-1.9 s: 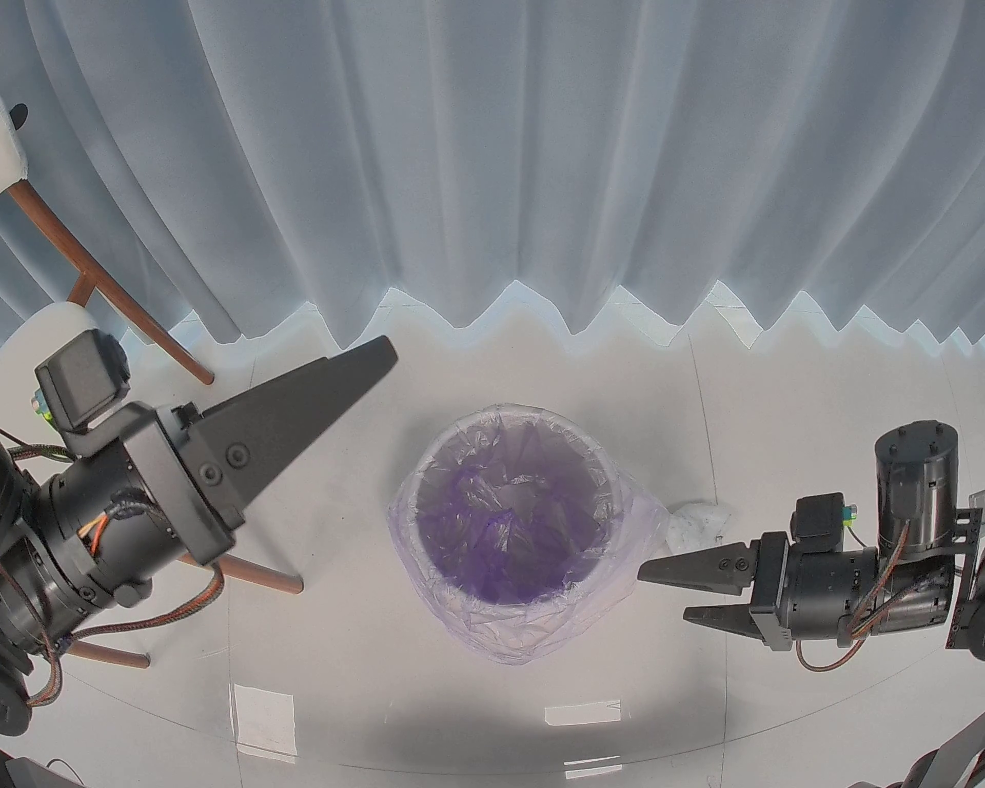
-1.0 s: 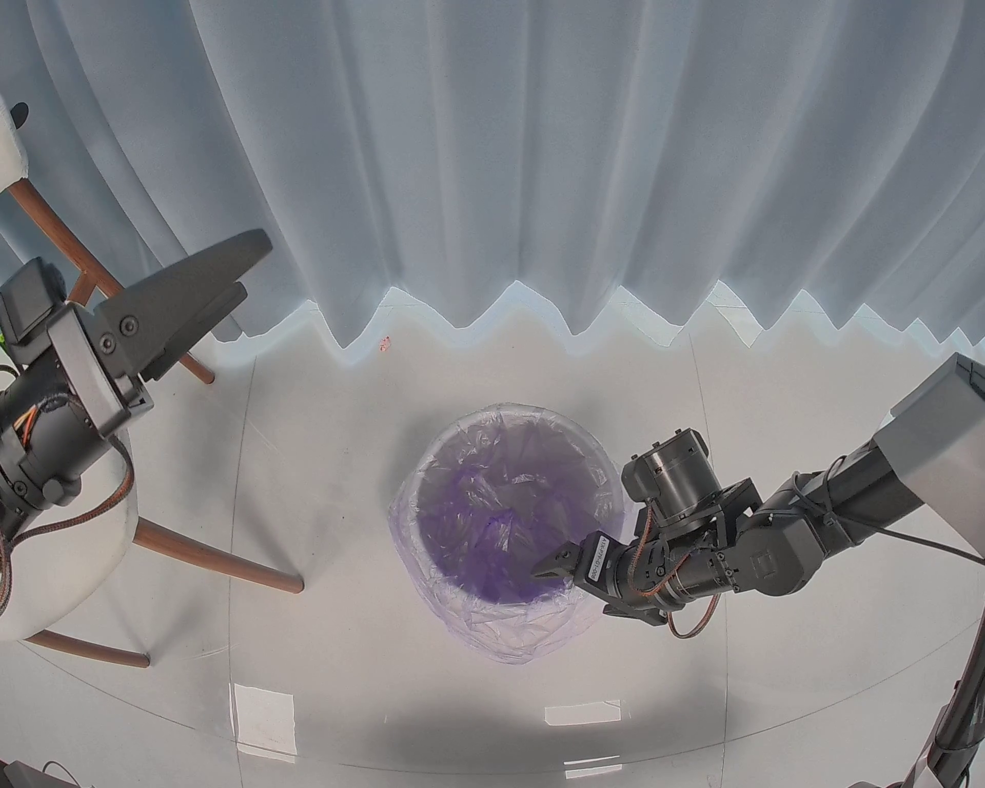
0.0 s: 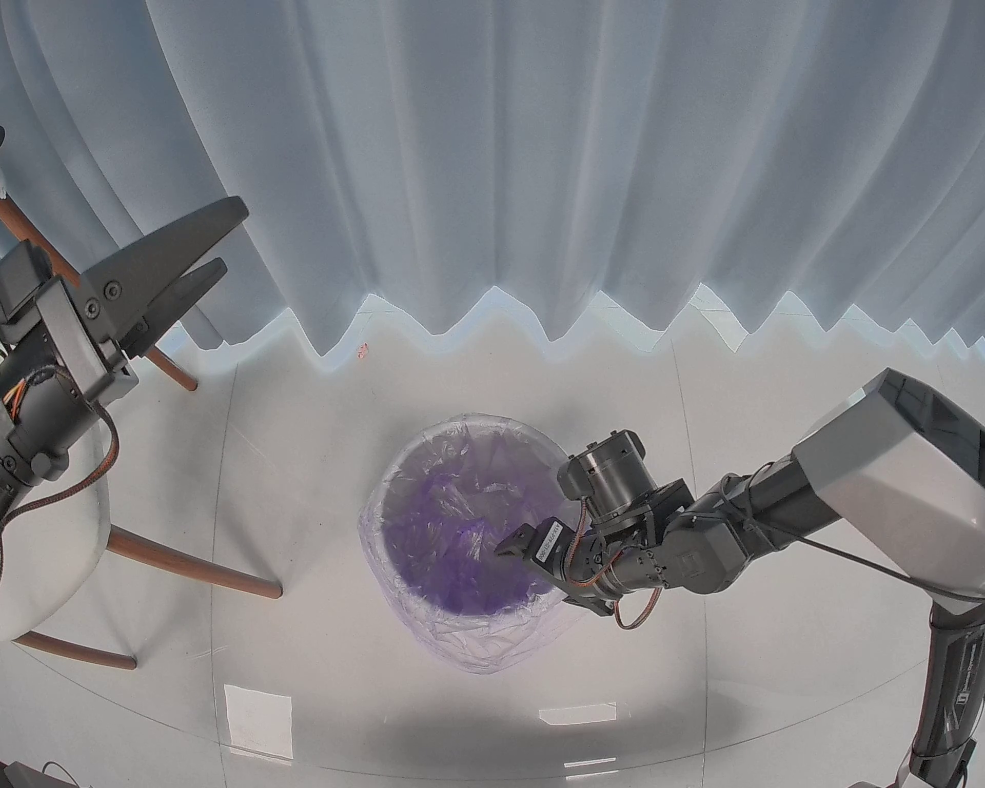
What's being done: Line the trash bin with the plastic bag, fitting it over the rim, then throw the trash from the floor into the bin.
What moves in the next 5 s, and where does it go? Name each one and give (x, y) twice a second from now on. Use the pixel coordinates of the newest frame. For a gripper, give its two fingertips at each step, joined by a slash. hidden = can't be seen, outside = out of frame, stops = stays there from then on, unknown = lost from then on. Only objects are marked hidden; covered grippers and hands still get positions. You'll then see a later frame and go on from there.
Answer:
white round trash bin: (480, 520) (484, 554) (487, 577) (490, 552) (491, 537) stops
purple plastic bag: (485, 539) (492, 563) (497, 576) (499, 550) stops
robot's left gripper: (218, 262)/(233, 208) (216, 261)/(226, 207) (219, 273)/(220, 227) (226, 287)/(228, 246) (236, 315)/(246, 280) (295, 398)/(340, 369) (353, 468)/(394, 446) (352, 515)/(388, 492) (355, 523)/(391, 502) (363, 528)/(400, 508) (364, 532)/(401, 513)
robot's right gripper: (502, 555)/(567, 599) (532, 587)/(541, 591) (580, 572)/(590, 570) (571, 538)/(590, 536) (536, 508)/(607, 507) (631, 460)/(685, 482) (704, 423)/(736, 459) (730, 412)/(753, 452) stops

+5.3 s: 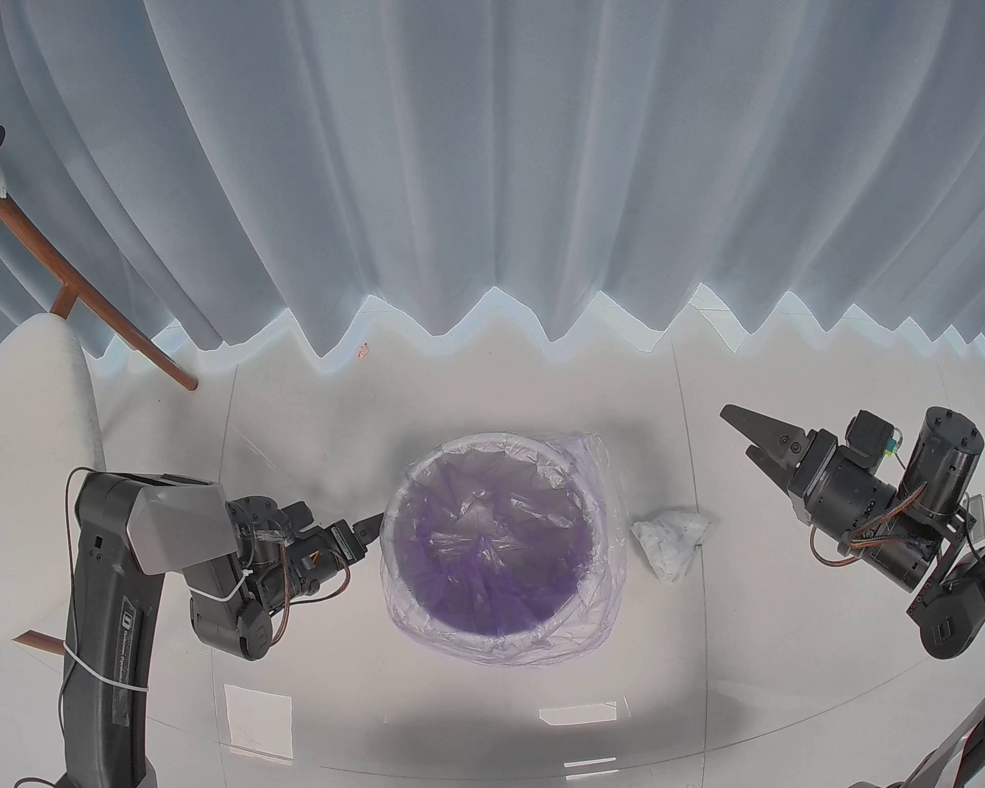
white round trash bin: (494, 540) (494, 540) (494, 540) (494, 540) (476, 540) (432, 544) (389, 547) (382, 506) (385, 472) stops
purple plastic bag: (503, 548) (503, 548) (503, 548) (503, 548) (485, 549) (445, 553) (405, 556) (400, 517) (402, 486) stops
crumpled white trash: (671, 542) (671, 542) (671, 542) (671, 542) (657, 543) (626, 550) (596, 556) (589, 523) (586, 498) (589, 497) (603, 497)
robot's left gripper: (361, 532)/(397, 513) (354, 536)/(390, 515) (339, 477)/(377, 453) (327, 358)/(367, 327) (242, 238)/(253, 198) (182, 190)/(176, 139) (187, 214)/(172, 175) (195, 236)/(178, 205) (197, 243)/(179, 215) (198, 248)/(181, 221) (199, 249)/(182, 222)
robot's right gripper: (728, 416)/(751, 456) (727, 419)/(751, 458) (725, 424)/(750, 463) (715, 442)/(741, 485) (671, 481)/(714, 532) (643, 504)/(704, 533) (614, 557)/(677, 563) (583, 540)/(644, 546) (573, 516)/(633, 526) (565, 502)/(622, 516) (577, 511)/(588, 514)

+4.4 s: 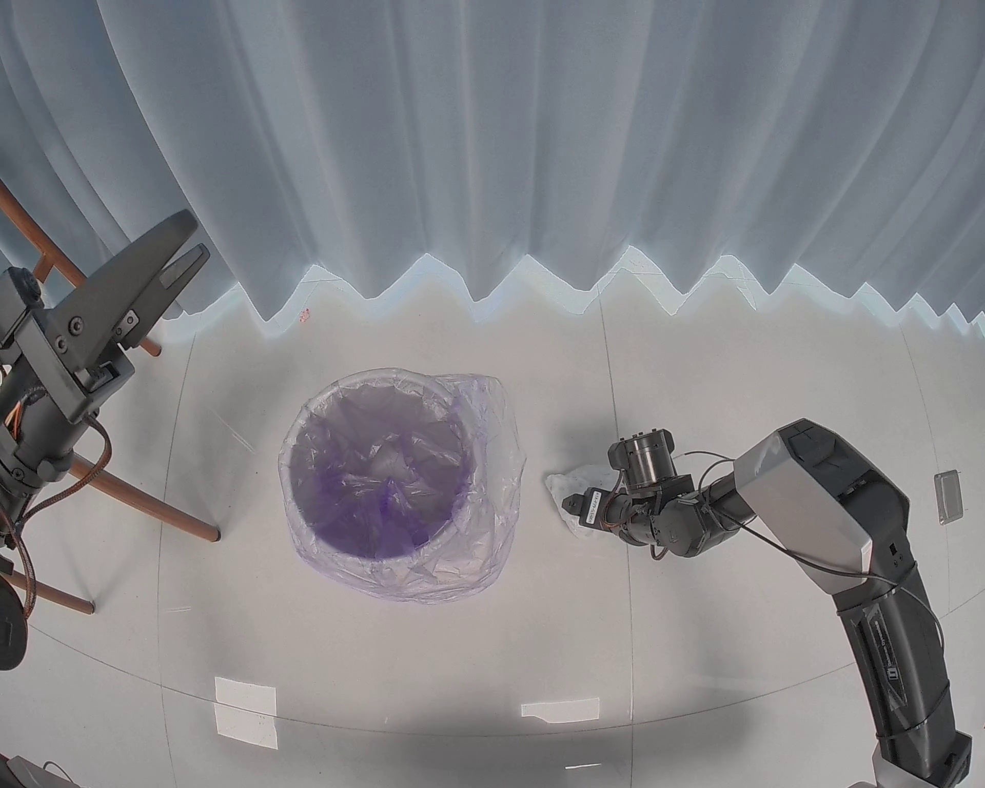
white round trash bin: (385, 469) (385, 469) (385, 469) (384, 483) (383, 516) (446, 520) (492, 524) (505, 532) (513, 536) stops
purple plastic bag: (402, 485) (402, 485) (402, 485) (402, 497) (402, 527) (460, 530) (502, 534) (513, 540) stops
crumpled white trash: (586, 497) (601, 497) (615, 497) (645, 475) (698, 421) (639, 415) (584, 432) (549, 477) (526, 525) (519, 551) (517, 556)
robot's left gripper: (198, 248)/(181, 221) (199, 249)/(183, 222) (199, 248)/(182, 222) (204, 261)/(184, 241) (218, 293)/(198, 282) (228, 314)/(208, 310) (244, 328)/(221, 331) (278, 375)/(253, 395) (293, 394)/(274, 418) (298, 398)/(295, 437) (297, 398)/(296, 441)
robot's right gripper: (569, 505)/(626, 519) (568, 508)/(598, 515) (593, 515)/(601, 518) (631, 503)/(640, 508) (708, 448)/(712, 454) (625, 465)/(631, 469) (572, 452)/(578, 456) (534, 503)/(540, 506) (514, 547)/(522, 550) (490, 543)/(542, 562) (554, 440)/(609, 460)

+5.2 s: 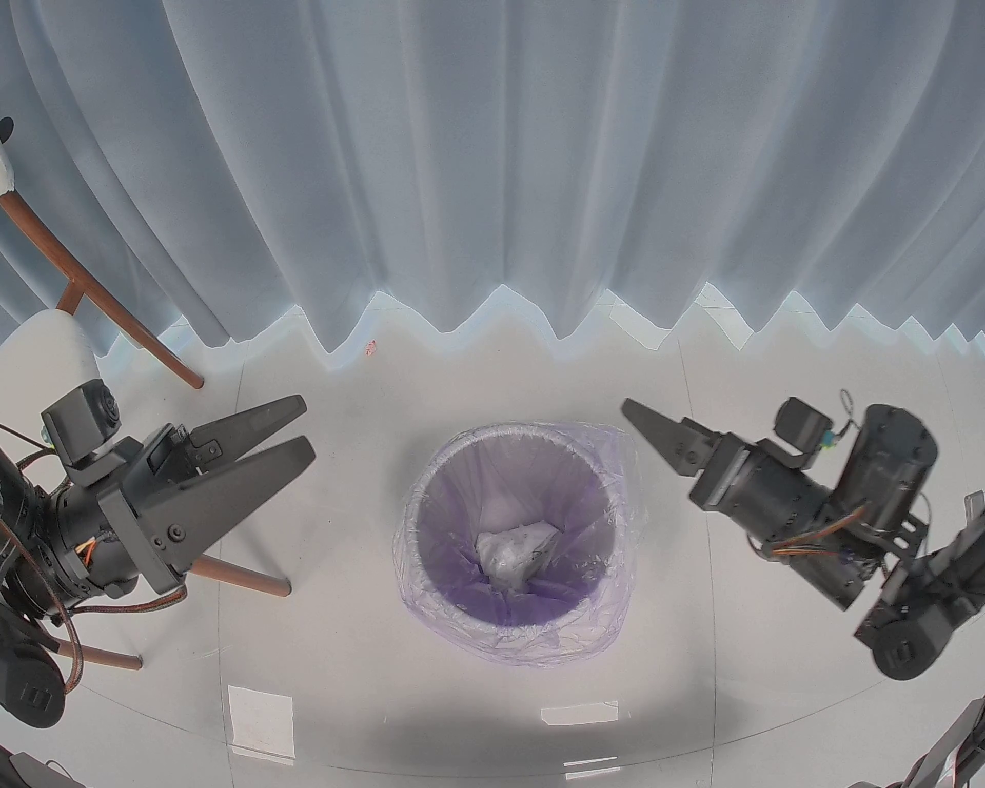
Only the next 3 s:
robot's left gripper: (296, 401)/(298, 450) (239, 390)/(238, 439) (92, 502)/(74, 605) (37, 620)/(93, 657) (7, 645)/(75, 665) (43, 658)/(112, 695) (51, 665)/(123, 705)
robot's right gripper: (633, 410)/(688, 429) (845, 455)/(883, 460) (952, 575)/outside (933, 639)/(981, 607) (933, 652)/(983, 624) (936, 651)/outside (930, 657)/(982, 624)

